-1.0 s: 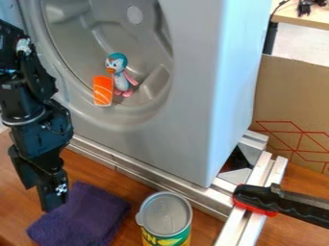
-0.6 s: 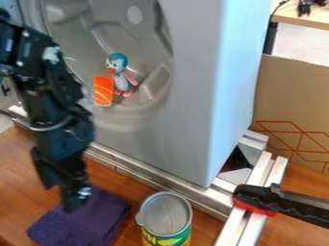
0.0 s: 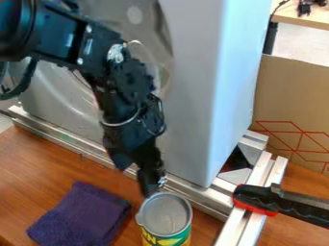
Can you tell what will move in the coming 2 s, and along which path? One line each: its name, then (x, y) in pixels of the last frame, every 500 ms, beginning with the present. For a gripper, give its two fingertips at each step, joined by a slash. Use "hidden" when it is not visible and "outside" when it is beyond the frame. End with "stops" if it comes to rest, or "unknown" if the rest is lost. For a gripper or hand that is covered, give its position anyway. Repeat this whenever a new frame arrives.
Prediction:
green and yellow corn can: (166, 222) (166, 222) (166, 222) (150, 233) (134, 243)
black robot gripper: (148, 196)/(122, 169) (185, 203)/(156, 179) (198, 207)/(166, 187) (182, 226)/(145, 209) (167, 244)/(127, 229)

